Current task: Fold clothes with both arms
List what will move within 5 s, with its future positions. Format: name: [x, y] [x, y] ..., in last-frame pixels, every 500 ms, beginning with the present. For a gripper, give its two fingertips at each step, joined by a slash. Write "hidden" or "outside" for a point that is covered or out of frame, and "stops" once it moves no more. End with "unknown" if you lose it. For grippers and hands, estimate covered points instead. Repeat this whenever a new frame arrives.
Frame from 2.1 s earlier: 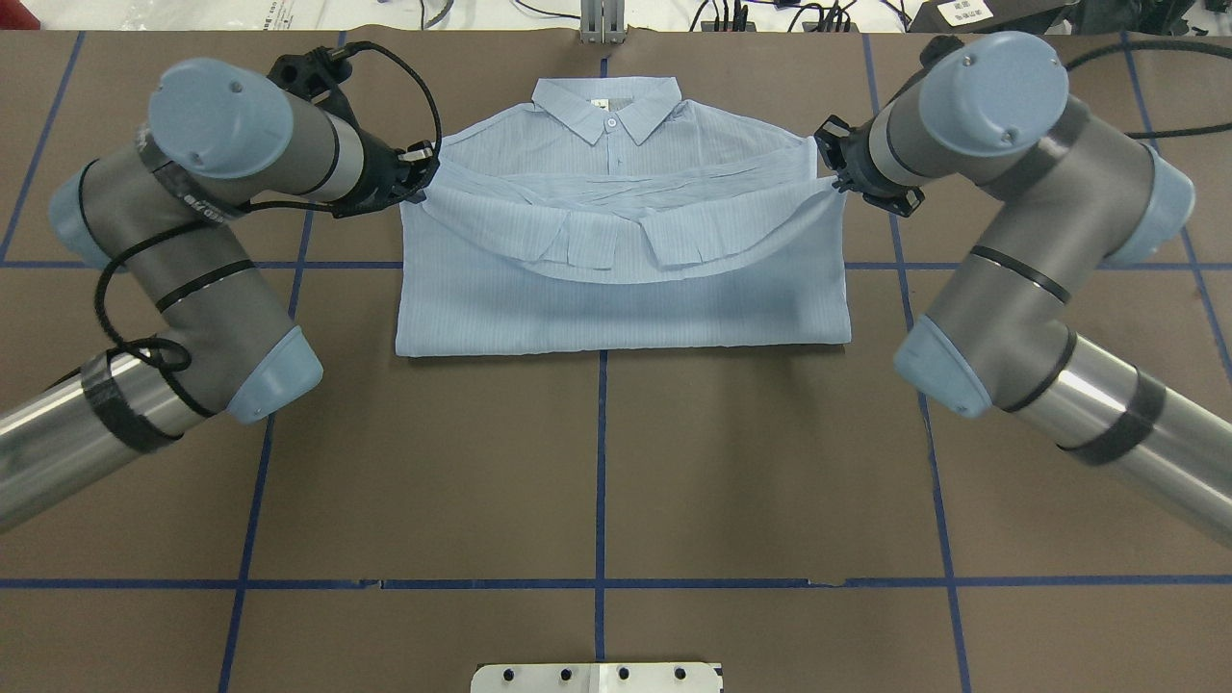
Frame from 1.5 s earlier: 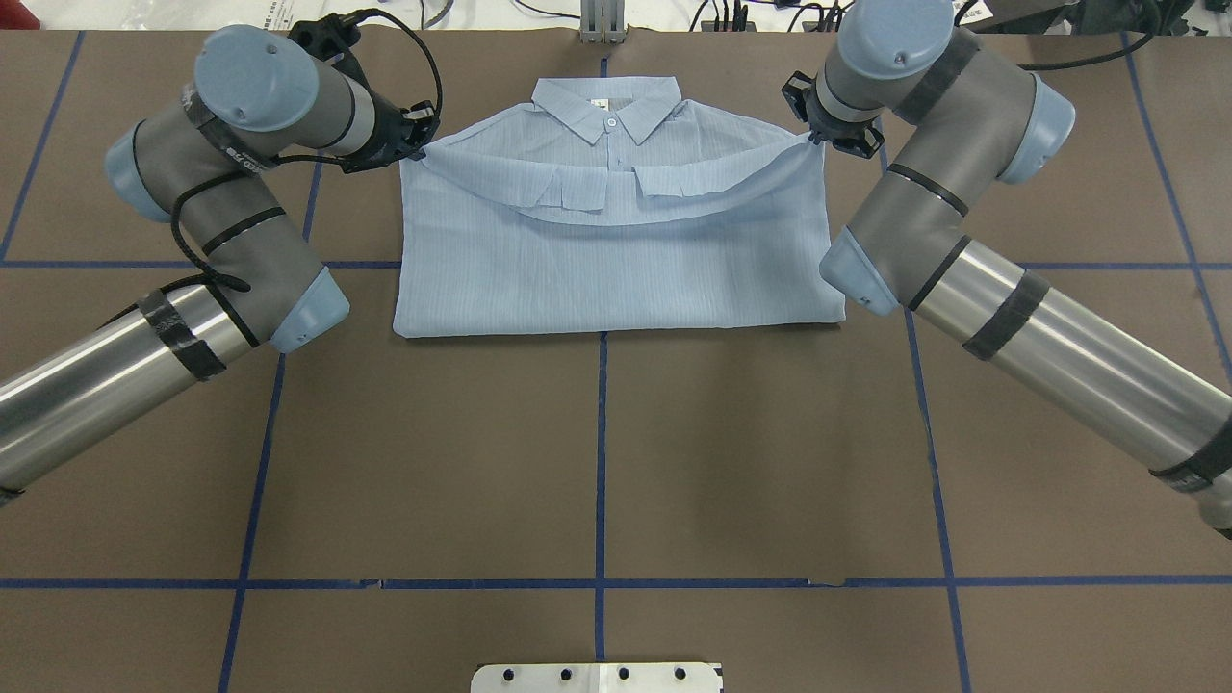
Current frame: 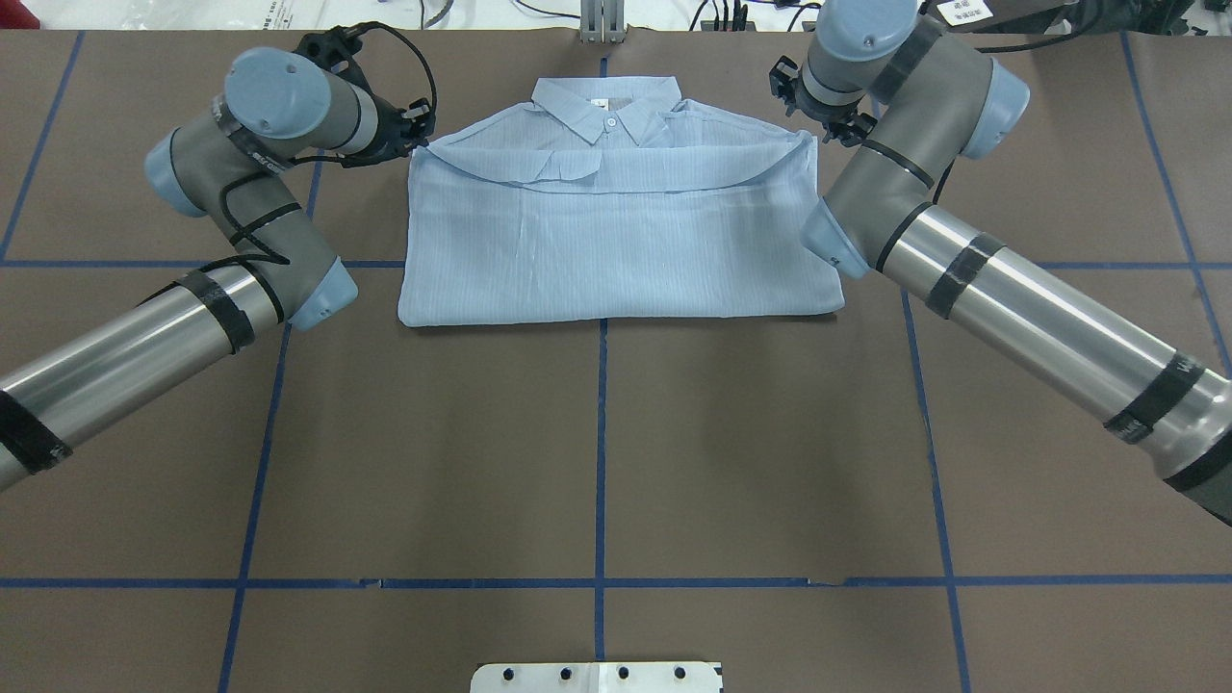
light blue collared shirt: [616, 214] [616, 214] [616, 214] [616, 214] [616, 214] [627, 238] [685, 362] [728, 471] [730, 483] stops
robot's left gripper: [408, 149]/[424, 141] [397, 133]/[416, 123] [390, 138]/[408, 128] [385, 142]/[404, 131] [384, 142]/[403, 131] [384, 140]/[403, 130] [400, 149]/[420, 138] [444, 223]/[466, 209] [472, 342]/[504, 319] [500, 440]/[537, 413] [517, 446]/[548, 424]
robot's right gripper: [796, 116]/[826, 138] [815, 186]/[870, 226] [807, 268]/[859, 312] [806, 278]/[853, 317] [817, 283]/[831, 295] [836, 329]/[836, 329] [852, 544]/[852, 545] outside [817, 612]/[908, 681] [800, 335]/[865, 403] [814, 278]/[875, 341]

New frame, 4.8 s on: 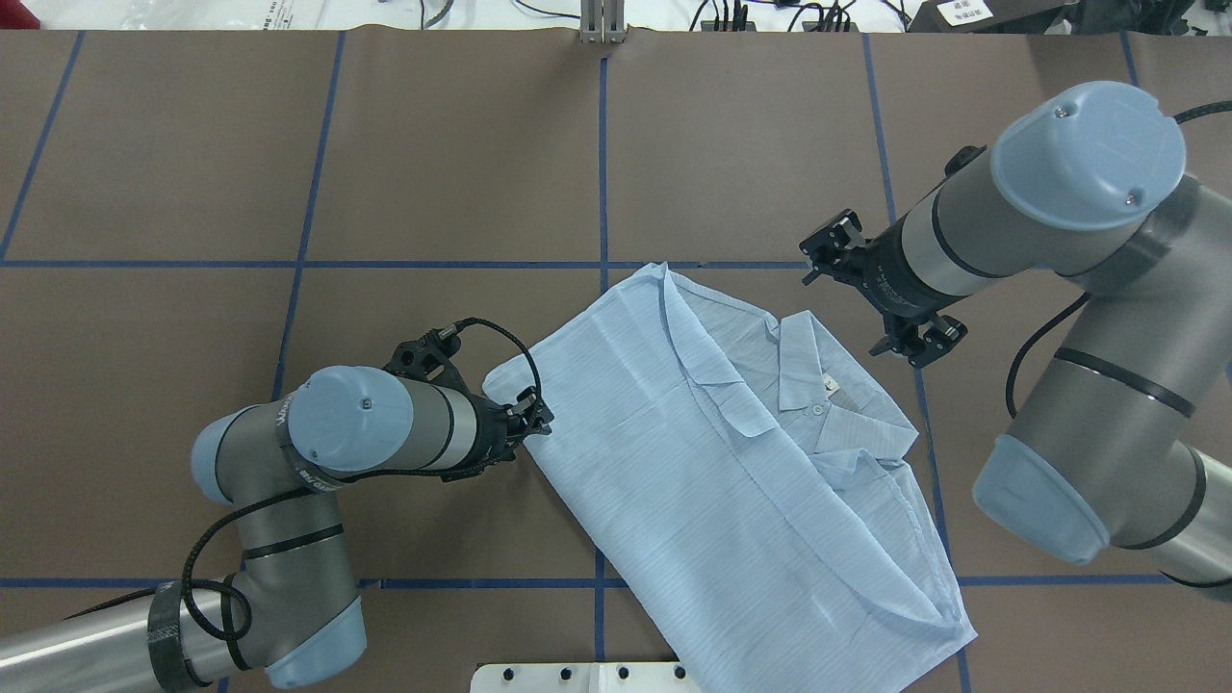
light blue collared shirt: [730, 483] [730, 483] [710, 467] [648, 409] [595, 358] stops
robot's left gripper: [512, 450]/[546, 426] [532, 434]/[545, 424] [525, 395]/[526, 395] [495, 257]/[495, 256] [484, 170]/[498, 162] [413, 200]/[466, 173] [371, 210]/[428, 186] [361, 218]/[417, 194] stops
robot's right gripper: [811, 284]/[873, 348] [818, 279]/[879, 341] [819, 278]/[880, 341] [814, 277]/[875, 340] [785, 290]/[847, 349] [684, 353]/[750, 401] [618, 461]/[696, 475] [599, 489]/[673, 480] [623, 504]/[694, 486] [688, 515]/[760, 495] [751, 537]/[828, 515]

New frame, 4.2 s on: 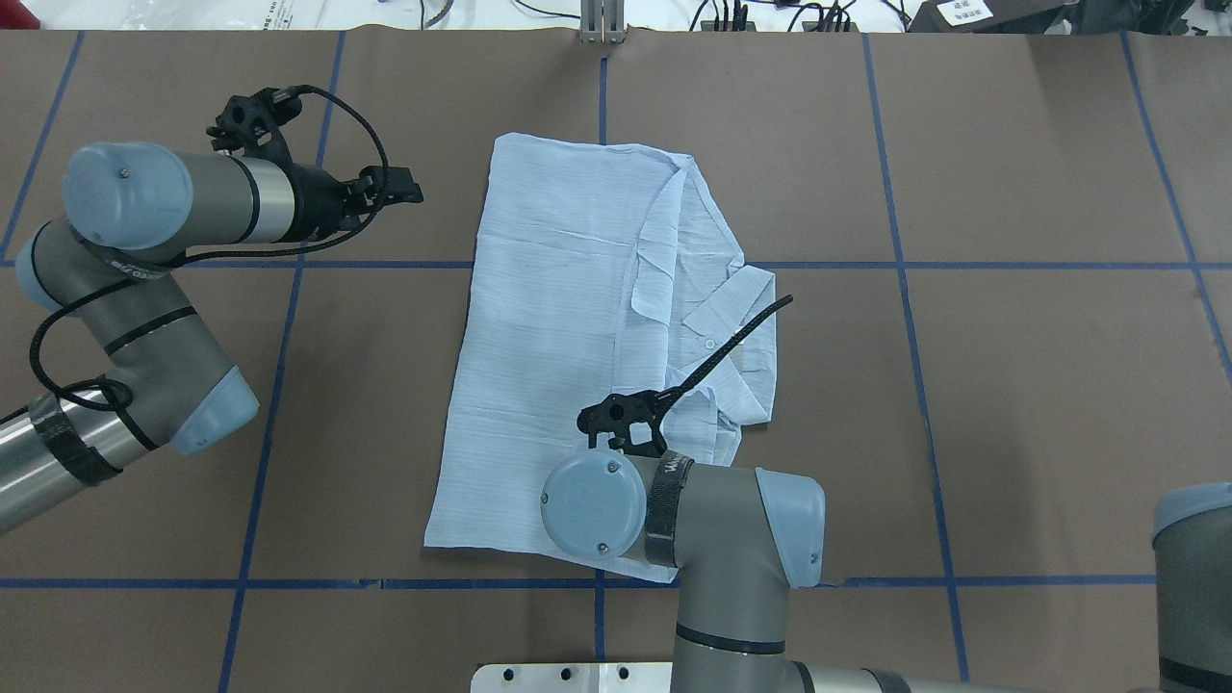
robot's right gripper: [642, 508]/[712, 489] [738, 528]/[813, 507] [743, 522]/[821, 504] [668, 484]/[741, 522] [644, 480]/[680, 552] [632, 495]/[655, 568] [637, 506]/[659, 578] [638, 516]/[659, 588] [644, 540]/[655, 575] [648, 554]/[649, 555] [673, 554]/[673, 555]

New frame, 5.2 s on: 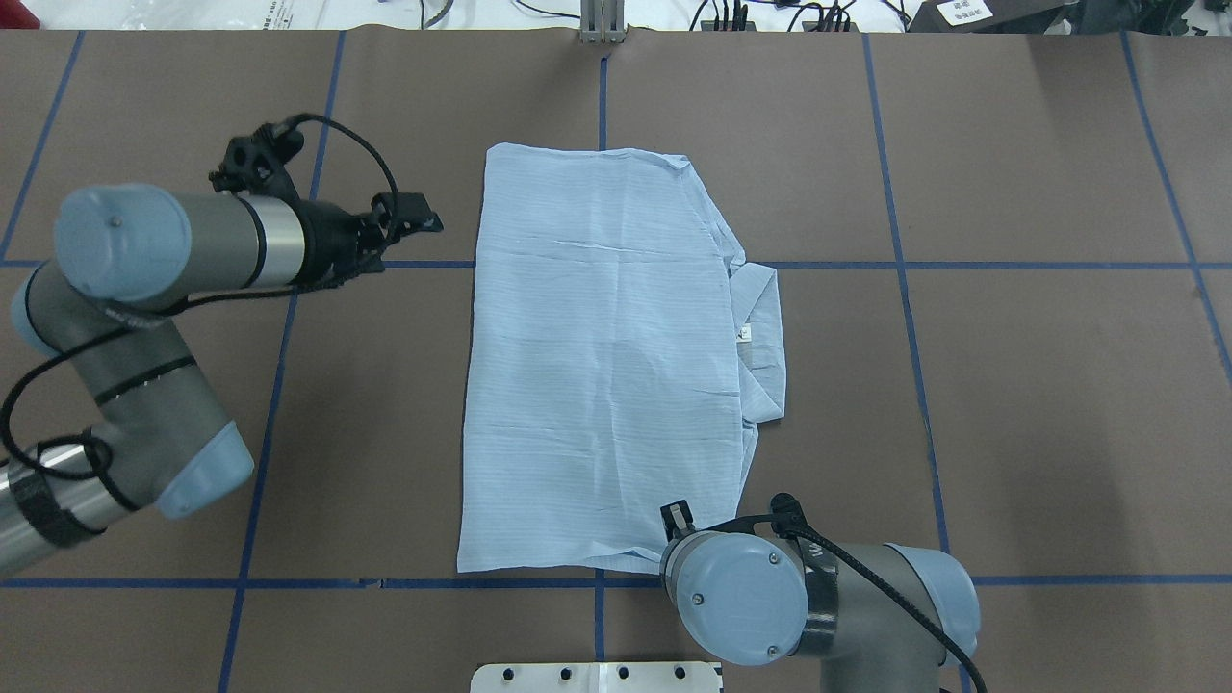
light blue collared shirt: [612, 364] [616, 368] [620, 373] [624, 377] [624, 377] [624, 377] [624, 375] [626, 367] [627, 360] [626, 322] [624, 302]
robot's left gripper: [383, 259]/[437, 223] [433, 424]/[486, 382] [462, 538]/[515, 493] [470, 588]/[518, 540] [472, 600]/[517, 552] [482, 605]/[519, 566] [502, 586]/[505, 583] [510, 581]/[510, 581] [519, 537]/[519, 537] [516, 378]/[516, 378] [505, 265]/[505, 265]
robot's right gripper: [683, 559]/[683, 560] [704, 567]/[704, 569] [704, 570]/[704, 571] [704, 570]/[704, 571] [704, 571]/[705, 572] [704, 572]/[705, 573] [704, 572]/[704, 573] [706, 572]/[706, 574] [709, 523]/[709, 524] [714, 380]/[714, 382] [702, 269]/[702, 270]

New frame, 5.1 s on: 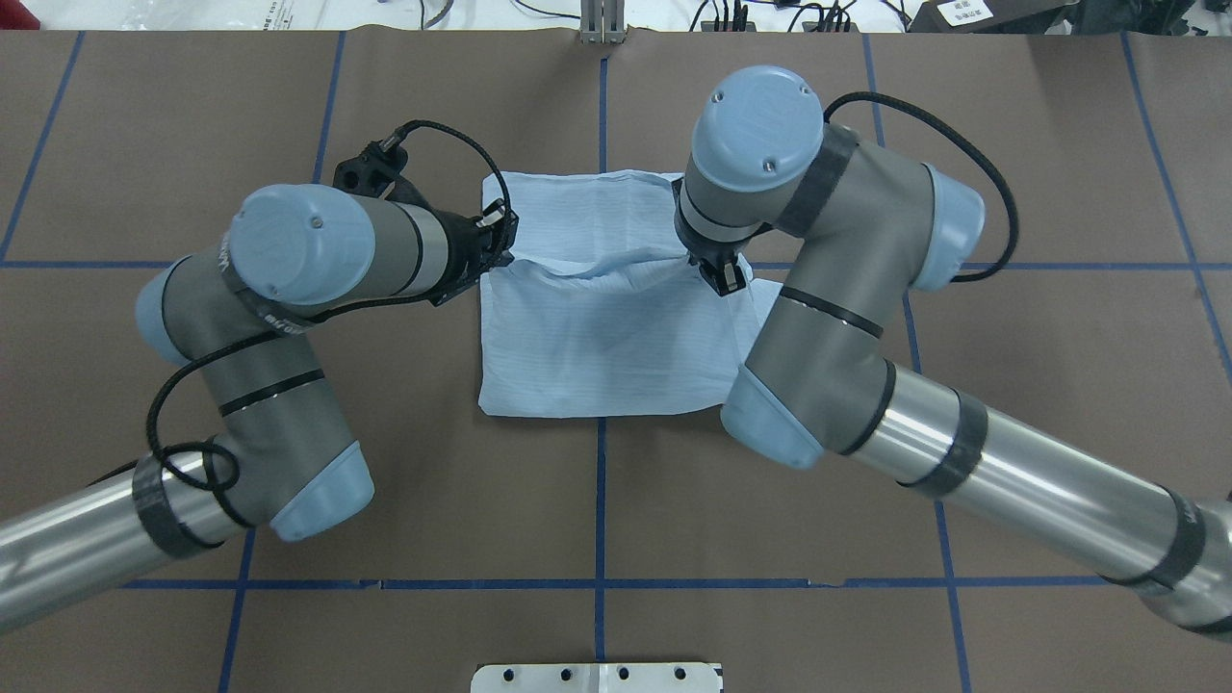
light blue collared shirt: [624, 300] [622, 279] [621, 267] stops
robot's left gripper: [505, 256]/[505, 255] [498, 181]/[498, 181] [492, 162]/[492, 162] [488, 157]/[489, 156] [452, 139]/[479, 116] [390, 141]/[425, 123] [238, 145]/[299, 140] [21, 145]/[87, 168] outside outside outside
robot's right gripper: [698, 258]/[698, 259] [679, 191]/[679, 192] [677, 176]/[677, 177] [669, 156]/[674, 163] [663, 92]/[700, 137] [766, 100]/[822, 138] [970, 124]/[1040, 146] [1216, 177]/outside outside outside outside

